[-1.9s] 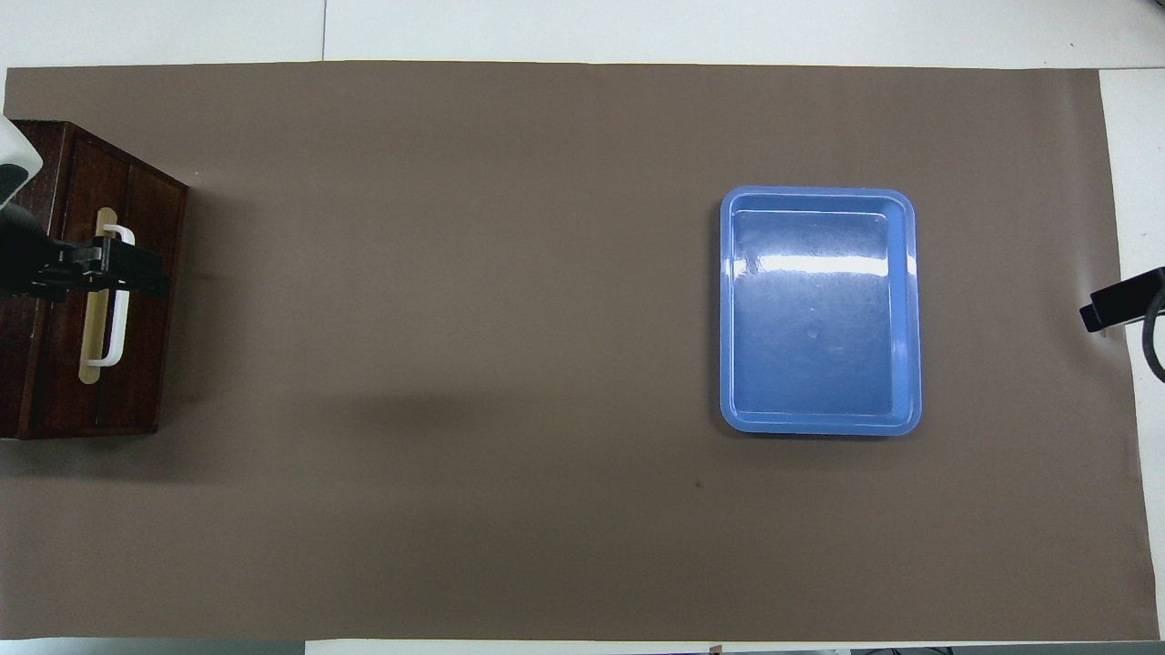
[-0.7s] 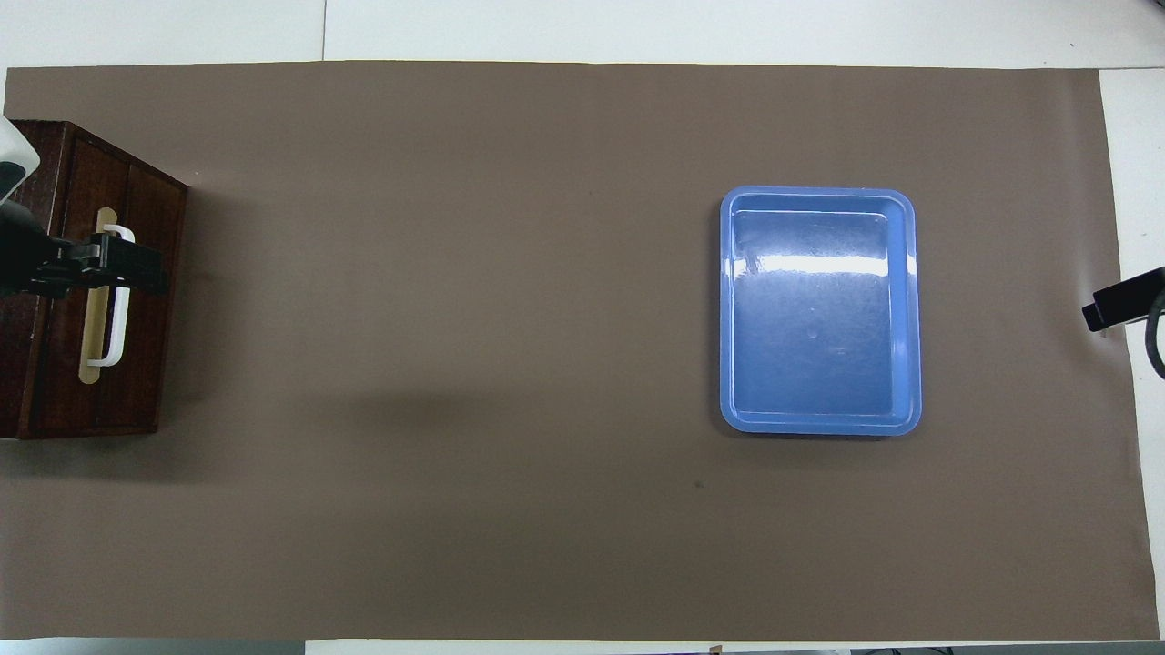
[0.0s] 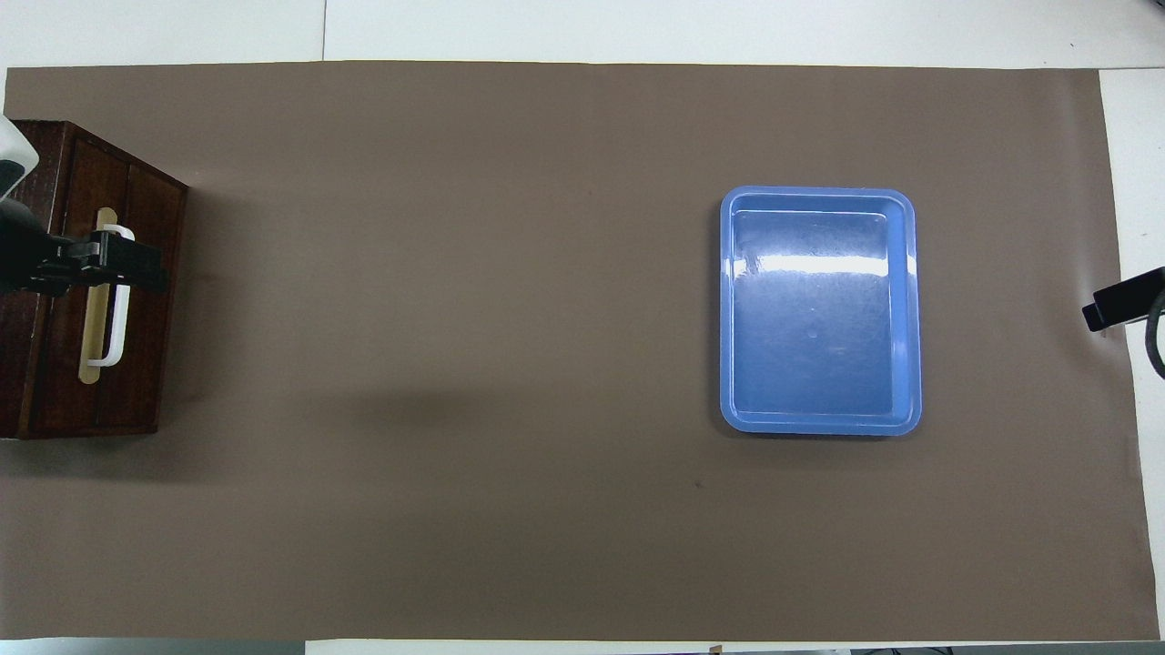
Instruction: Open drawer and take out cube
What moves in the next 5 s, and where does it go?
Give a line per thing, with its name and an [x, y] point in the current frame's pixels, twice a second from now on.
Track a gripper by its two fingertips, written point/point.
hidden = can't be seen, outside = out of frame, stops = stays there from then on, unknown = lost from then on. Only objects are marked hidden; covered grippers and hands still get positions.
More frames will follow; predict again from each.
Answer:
robot's left gripper: [159, 279]/[62, 284] [158, 274]/[61, 279] [171, 268]/[74, 261] [184, 288]/[94, 271] [198, 296]/[114, 278] [189, 295]/[105, 278] [177, 286]/[91, 271] [181, 282]/[96, 266] [181, 276]/[96, 260] [181, 253]/[95, 236] [193, 255]/[109, 237]

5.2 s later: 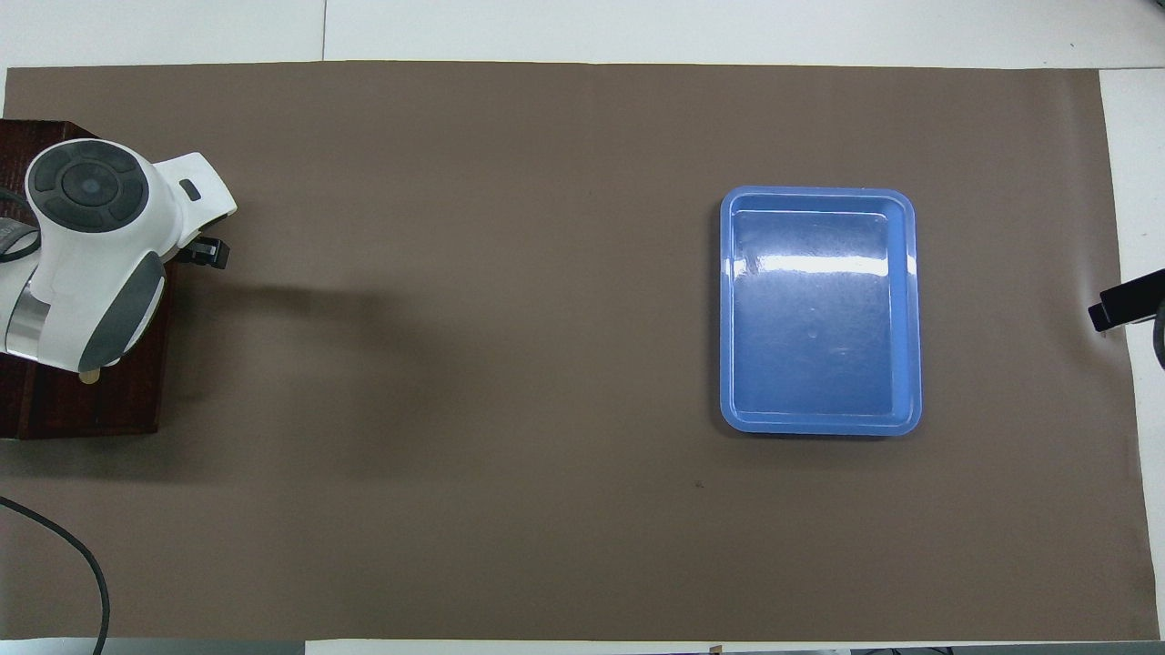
wooden drawer with white handle: [76, 286] [76, 286] [76, 286] [76, 286] [76, 286] [81, 286] [95, 286] [107, 286] [116, 286] [122, 286] [128, 287]
robot's left gripper: [198, 254]/[114, 236] [206, 254]/[124, 235] [198, 253]/[114, 240] [195, 257]/[111, 255] [203, 262]/[120, 260] [221, 261]/[140, 257] [251, 260]/[171, 255] [274, 262]/[196, 255] [291, 264]/[214, 255] [300, 266]/[224, 256] [309, 269]/[233, 258]

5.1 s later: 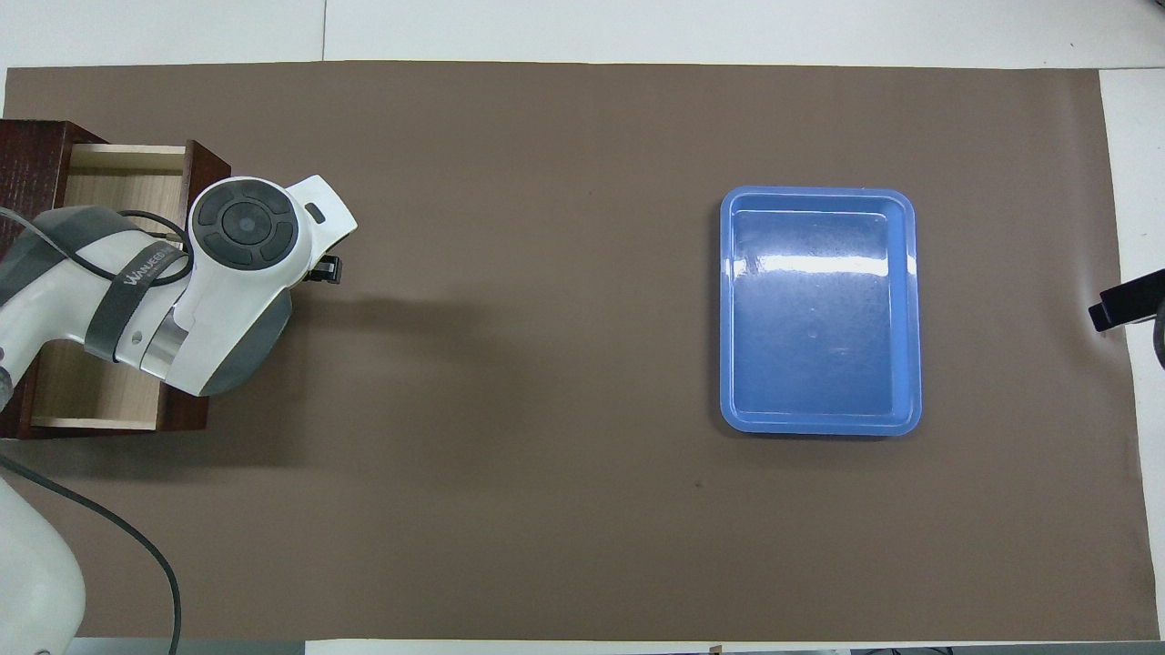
robot's left gripper: [312, 270]/[236, 259] [312, 271]/[236, 261] [295, 262]/[215, 250] [276, 241]/[187, 235] [215, 210]/[117, 222] [140, 195]/[63, 250] [116, 190]/[88, 271] [87, 214]/[81, 296] [97, 228]/[109, 304] [113, 248]/[130, 319] [118, 253]/[135, 324]
robot's right gripper: outside/[1103, 316] outside/[1103, 315] outside/[1104, 304] outside/[1119, 302] outside/[1133, 302] outside/[1130, 302] outside/[1100, 298] [1120, 323]/[1022, 304] [1033, 350]/[949, 309] [1000, 368]/[924, 316] [969, 360]/[899, 305]

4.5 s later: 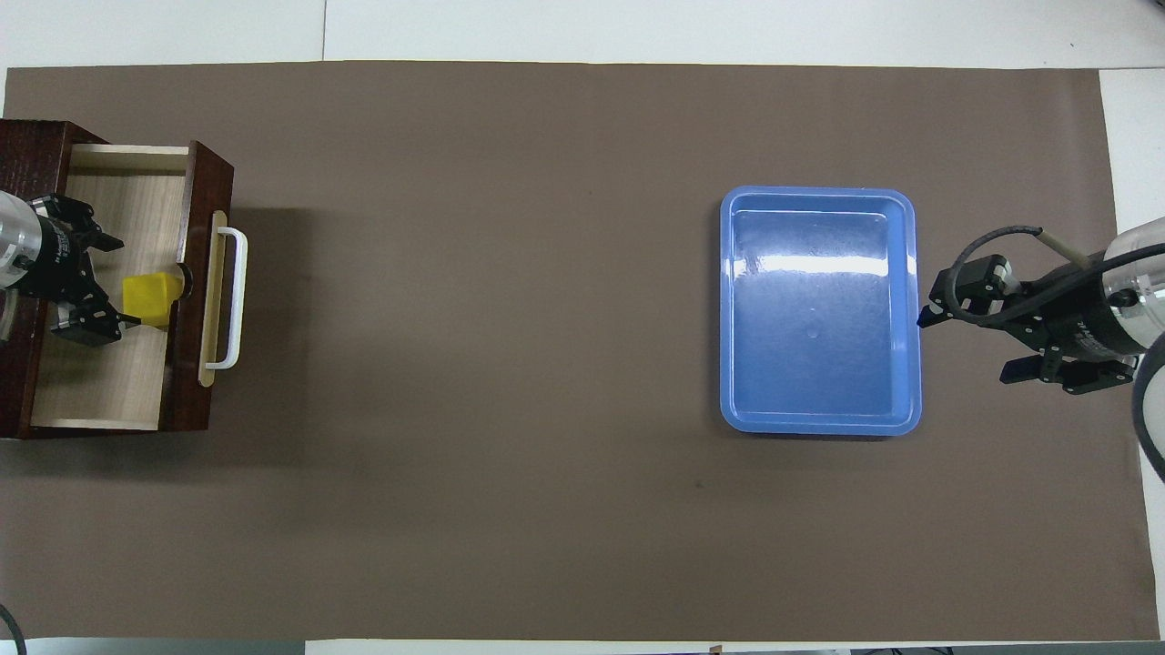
yellow cube: [151, 298] [151, 298] [151, 298] [151, 298] [151, 298] [136, 283] [155, 245] [314, 243] [453, 272] [474, 255] [461, 244]
robot's left gripper: [112, 247]/[130, 318] [117, 252]/[134, 323] [125, 262]/[139, 333] [129, 269]/[141, 335] [135, 284]/[142, 325] [115, 266]/[123, 309] [105, 214]/[109, 264] [310, 215]/[303, 265] [458, 246]/[451, 294] [452, 228]/[447, 276] [434, 217]/[437, 265]
robot's right gripper: [1003, 369]/[926, 318] [975, 361]/[904, 306] [897, 346]/[840, 283] [874, 341]/[819, 278] [874, 341]/[819, 278] [862, 339]/[811, 272] [827, 340]/[781, 268] [743, 338]/[706, 260] [650, 355]/[624, 274] [617, 364]/[598, 282] [596, 338]/[590, 250]

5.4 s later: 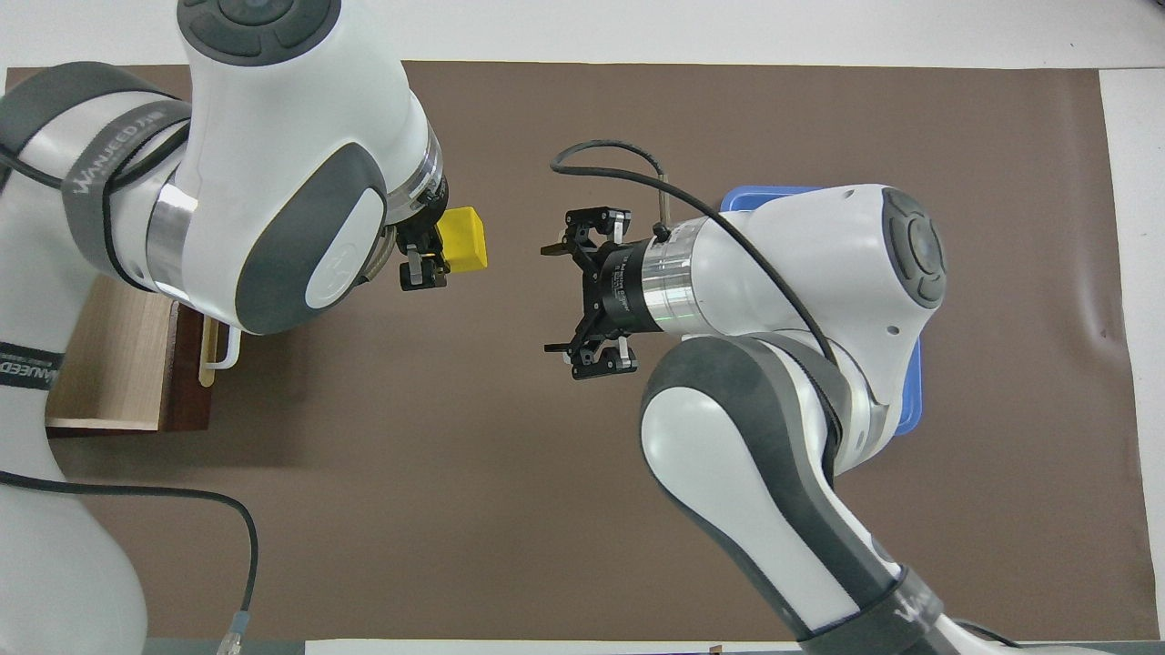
robot's right gripper: [550, 342]/[546, 254] [519, 318]/[514, 227] [519, 327]/[506, 241] [496, 295]/[479, 213] [490, 287]/[475, 203] [478, 273]/[465, 186] [482, 279]/[467, 195] [485, 262]/[475, 174] [477, 289]/[464, 204] [467, 291]/[456, 205] [461, 263]/[457, 209]

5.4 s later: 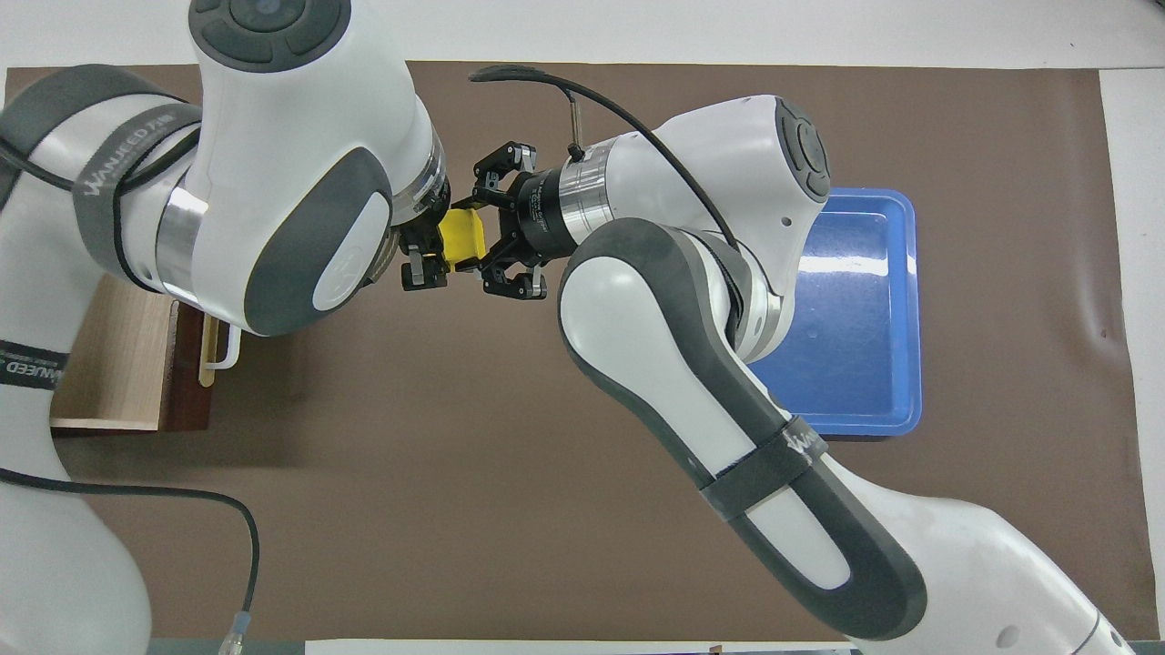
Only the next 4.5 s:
yellow cube: [461, 237] [461, 237] [456, 240] [465, 231] [577, 179] [690, 143] [770, 179] [787, 224] [777, 248] [769, 249]
robot's left gripper: [433, 216]/[439, 264] [433, 216]/[439, 264] [430, 196]/[439, 273] [429, 191]/[438, 274] [412, 183]/[423, 267] [340, 157]/[345, 241] [325, 172]/[330, 250] [287, 217]/[289, 292] [279, 217]/[280, 292] [233, 214]/[233, 289]
robot's right gripper: [461, 263]/[457, 210] [461, 263]/[456, 210] [453, 268]/[448, 215] [459, 257]/[456, 203] [538, 195]/[542, 141] [697, 159]/[705, 111] [775, 207]/[776, 164] [784, 248]/[781, 206] [783, 266]/[781, 227] [768, 266]/[766, 228]

